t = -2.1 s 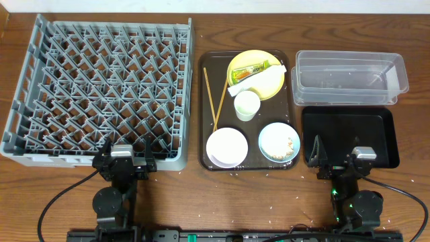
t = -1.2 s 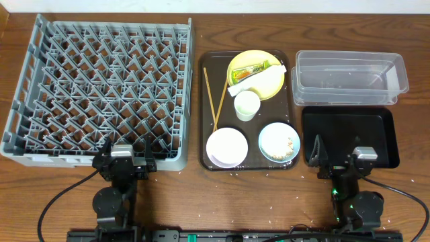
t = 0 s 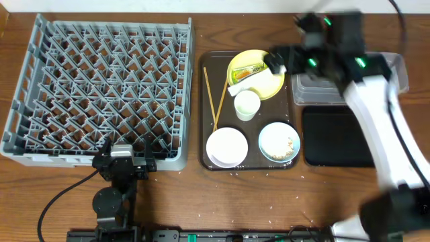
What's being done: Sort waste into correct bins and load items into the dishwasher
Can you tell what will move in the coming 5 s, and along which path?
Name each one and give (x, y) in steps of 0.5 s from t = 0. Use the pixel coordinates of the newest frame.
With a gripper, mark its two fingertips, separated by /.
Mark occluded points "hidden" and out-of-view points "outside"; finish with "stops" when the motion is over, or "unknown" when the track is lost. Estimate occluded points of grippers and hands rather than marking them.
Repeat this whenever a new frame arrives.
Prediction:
green and yellow snack wrapper: (250, 70) (250, 70) hidden hidden (293, 53) (339, 70) (340, 85) hidden (343, 77) stops
white paper napkin: (257, 80) (257, 80) (257, 80) (266, 76) (299, 66) (338, 81) (339, 93) hidden (341, 91) stops
light blue bowl: (279, 143) (279, 143) (279, 143) (279, 143) (279, 143) (279, 143) (279, 143) (279, 143) (279, 143) (282, 140) (286, 137)
robot's right gripper: (263, 56)/(292, 54) (238, 62)/(263, 69) (239, 70)/(263, 81) (251, 77)/(251, 77) (314, 43)/(314, 43) (355, 71)/(355, 71) (335, 48)/(354, 73) (268, 90)/(289, 92) (256, 125)/(263, 124) (255, 132)/(268, 132) (262, 139)/(262, 139)

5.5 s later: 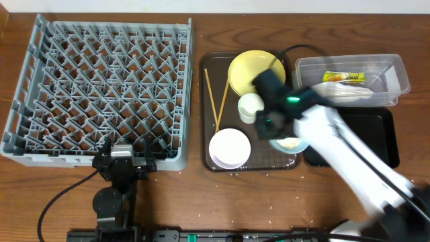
light blue bowl: (289, 134) (326, 130) (336, 129) (339, 128) (342, 127) (345, 126) (348, 120) (332, 102) (296, 95) (289, 98) (282, 112)
rice and food scraps: (290, 136) (328, 138) (337, 144) stops
robot's right gripper: (269, 131)/(269, 131) (321, 119)/(321, 119) (332, 125)/(332, 125) (345, 121)/(345, 121) (353, 121)/(353, 121) (357, 119)/(357, 119) (358, 118)/(358, 118) (332, 95)/(332, 95) (305, 91)/(305, 91) (288, 83)/(288, 83) (266, 109)/(266, 109)

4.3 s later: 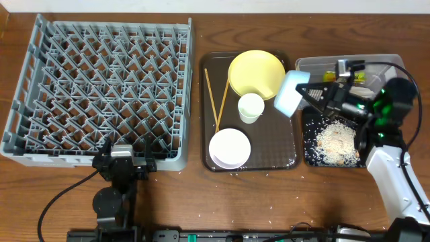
white cup: (251, 108) (251, 108) (251, 108) (251, 108) (251, 108) (251, 108) (253, 99) (266, 72) (272, 59) (268, 58) (253, 58)
light blue bowl: (292, 93) (284, 107) (281, 126) (279, 138) stops
robot's left gripper: (111, 138)/(147, 137) (111, 138)/(147, 137) (111, 138)/(147, 137) (111, 138)/(147, 137) (111, 138)/(147, 137) (111, 138)/(147, 137) (111, 138)/(147, 137) (111, 132)/(148, 132) (140, 141)/(133, 128) (141, 111)/(149, 94) (191, 111)/(193, 88)
robot's right gripper: (296, 87)/(296, 87) (274, 93)/(274, 93) (261, 130)/(261, 130) (266, 138)/(267, 138) (263, 132)/(264, 132) (260, 97)/(270, 97) (258, 107)/(258, 107) (285, 59)/(285, 59) (280, 61)/(280, 61) (275, 60)/(275, 60) (258, 58)/(258, 58)

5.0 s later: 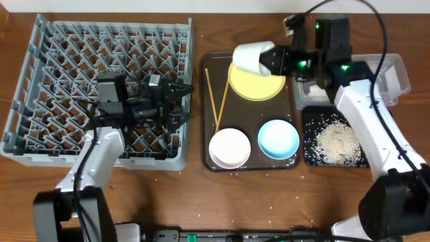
white cup: (253, 58) (224, 90) (212, 97) (209, 99) (205, 101) (203, 102) (201, 99) (189, 81) (174, 73) (165, 104) (163, 120)
robot's left gripper: (191, 111)/(193, 88) (193, 110)/(194, 88) (195, 105)/(196, 91) (208, 109)/(208, 100) (211, 109)/(212, 102) (204, 104)/(204, 98) (203, 102)/(203, 97) (182, 86)/(185, 77) (163, 77)/(174, 64) (145, 108)/(167, 100) (150, 116)/(170, 109)
robot's right gripper: (258, 58)/(258, 58) (225, 88)/(225, 88) (211, 95)/(211, 95) (205, 96)/(205, 96) (203, 99)/(203, 99) (204, 100)/(204, 100) (209, 96)/(211, 94) (252, 66)/(258, 64) (252, 77)/(269, 73) (264, 79)/(290, 74) (265, 80)/(292, 76)

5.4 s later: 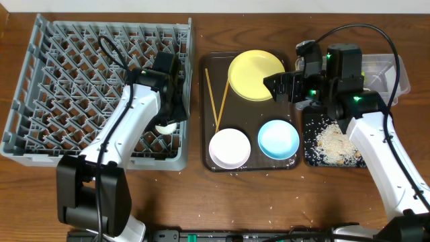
pale pink bowl: (230, 149) (230, 149) (230, 149) (230, 149) (230, 149) (241, 145) (195, 121) (149, 98) (113, 80) (115, 78) (118, 79)
robot's left gripper: (155, 122)/(178, 117) (153, 126)/(174, 121) (151, 126)/(178, 119) (197, 117)/(222, 119) (208, 137)/(229, 143) (224, 145)/(225, 145) (211, 123)/(212, 123) (133, 66)/(134, 66) (129, 67)/(129, 67) (120, 72)/(137, 66) (121, 78)/(137, 75)
robot's right gripper: (265, 80)/(292, 76) (265, 80)/(292, 76) (265, 82)/(292, 78) (277, 75)/(304, 74) (279, 77)/(307, 76) stops

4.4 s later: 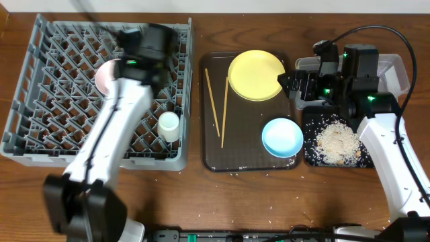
pale pink bowl: (114, 78) (117, 79) (119, 79) (119, 78) (118, 76) (118, 74) hidden (144, 66) (150, 78) (156, 83) (165, 92)
robot's left gripper: (125, 73)/(143, 68) (129, 77)/(146, 74) (118, 75)/(125, 72) (89, 87)/(104, 76) (106, 88)/(109, 85) (102, 74)/(103, 74) (109, 58)/(110, 57) (137, 63)/(138, 63) (136, 77)/(137, 77) (145, 80)/(150, 80) (151, 84)/(173, 88)

